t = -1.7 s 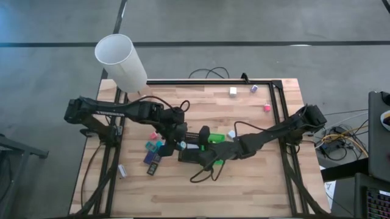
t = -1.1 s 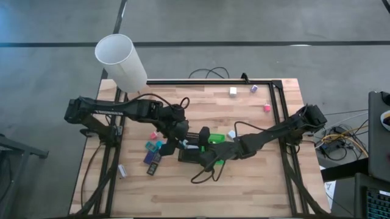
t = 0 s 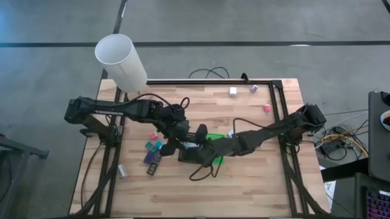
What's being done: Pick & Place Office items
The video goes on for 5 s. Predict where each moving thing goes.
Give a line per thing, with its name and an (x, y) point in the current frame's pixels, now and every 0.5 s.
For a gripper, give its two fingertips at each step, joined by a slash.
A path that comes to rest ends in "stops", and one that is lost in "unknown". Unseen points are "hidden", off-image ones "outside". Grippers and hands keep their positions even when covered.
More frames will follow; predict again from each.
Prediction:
teal sleeved eraser: (184, 144) (184, 144) (184, 144) (184, 144) (184, 146) (187, 145) (192, 143) (197, 141) (204, 140) (212, 141) (214, 145)
robot's left gripper: (187, 144)/(185, 149) (187, 144)/(185, 149) (186, 145)/(185, 150) (187, 145)/(185, 150) (187, 145)/(186, 150) (188, 143)/(186, 151) (188, 139)/(185, 152) (175, 131)/(174, 145) (171, 127)/(169, 143) (167, 131)/(167, 148) (171, 135)/(171, 151)
robot's right gripper: (188, 148)/(185, 140) (188, 148)/(184, 141) (188, 147)/(185, 139) (187, 150)/(184, 142) (187, 150)/(184, 142) (187, 151)/(185, 146) (189, 149)/(187, 144) (200, 143)/(198, 138) (208, 140)/(208, 135) (214, 142)/(214, 137) (217, 148)/(218, 143)

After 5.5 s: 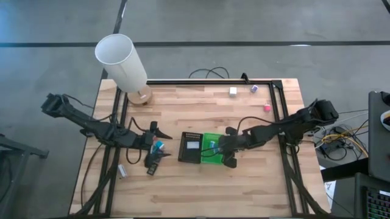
robot's left gripper: (172, 139)/(171, 155) (172, 138)/(171, 154) (162, 134)/(167, 147) (155, 158)/(165, 166) (151, 168)/(163, 176) (151, 170)/(163, 177) (148, 171)/(161, 178) (145, 168)/(158, 174) (147, 169)/(160, 175) (151, 169)/(160, 173) (153, 170)/(158, 173)
robot's right gripper: (219, 152)/(219, 148) (215, 153)/(216, 143) (217, 129)/(221, 118) (222, 114)/(229, 102) (224, 111)/(230, 101) (225, 113)/(231, 102) stops

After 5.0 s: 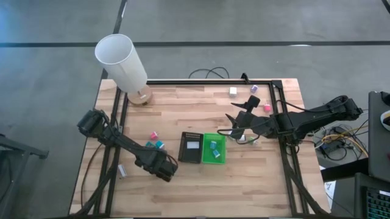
black eraser: hidden hidden hidden (177, 151) (190, 150) (205, 149) (215, 146) stops
robot's left gripper: (153, 170)/(158, 173) (158, 170)/(162, 173) (161, 162)/(164, 166) (173, 156)/(174, 160) (185, 156)/(186, 159) (205, 153)/(205, 157) (211, 149)/(212, 153) (213, 146)/(214, 150) stops
robot's right gripper: (226, 114)/(231, 104) (226, 115)/(230, 105) (217, 138)/(217, 127) (220, 150)/(217, 140) (220, 151)/(217, 141) (221, 152)/(217, 141) (221, 152)/(217, 141) (220, 151)/(217, 141) (220, 151)/(217, 141) (220, 151)/(217, 141) (219, 148)/(218, 145)

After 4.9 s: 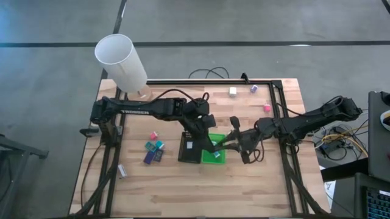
black eraser: (218, 145) (216, 143) (216, 143) (202, 153) (191, 152) stops
robot's left gripper: (213, 145)/(214, 149) (205, 143)/(207, 151) (191, 139)/(196, 147) (186, 139)/(190, 147) (182, 134)/(187, 143) (181, 134)/(187, 143) (176, 132)/(178, 144) (189, 151)/(190, 166) (189, 153)/(189, 168) (190, 148)/(190, 163) (187, 128)/(193, 141)
robot's right gripper: (219, 148)/(218, 145) (219, 143)/(218, 140) (225, 145)/(224, 142) (208, 154)/(207, 152) (196, 153)/(194, 151) (199, 156)/(193, 146) (213, 146)/(210, 134) (227, 149)/(225, 137) (232, 152)/(229, 140) (228, 152)/(225, 141) (219, 153)/(217, 141)

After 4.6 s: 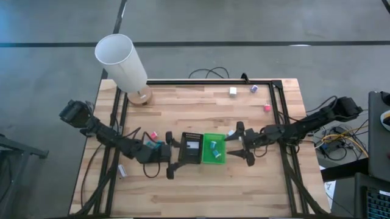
robot's left gripper: (190, 147)/(191, 161) (188, 125)/(193, 138) (189, 117)/(194, 130) (186, 108)/(193, 121) (185, 108)/(192, 121) (185, 109)/(192, 121) stops
robot's right gripper: (226, 153)/(223, 141) (219, 148)/(218, 137) (231, 135)/(235, 127) (233, 136)/(237, 130) (230, 140)/(234, 134) (230, 145)/(234, 139) (228, 142)/(233, 136) (232, 144)/(234, 136) (232, 145)/(232, 135) stops

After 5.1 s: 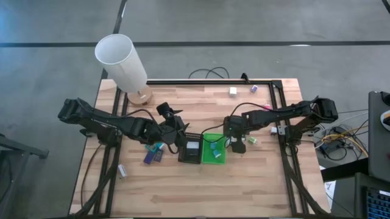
white eraser: (230, 141) (230, 141) (230, 141) (230, 141) (230, 141) (231, 141) (231, 141) (231, 141) (230, 139) (228, 134) (226, 130)
robot's right gripper: (231, 146)/(230, 134) (231, 146)/(230, 134) (230, 145)/(230, 134) (231, 145)/(230, 134) (229, 146)/(228, 134) (231, 146)/(230, 134) (231, 147)/(230, 135) (228, 145)/(229, 136) (227, 140)/(228, 133) (233, 133)/(233, 126) (229, 130)/(231, 122)

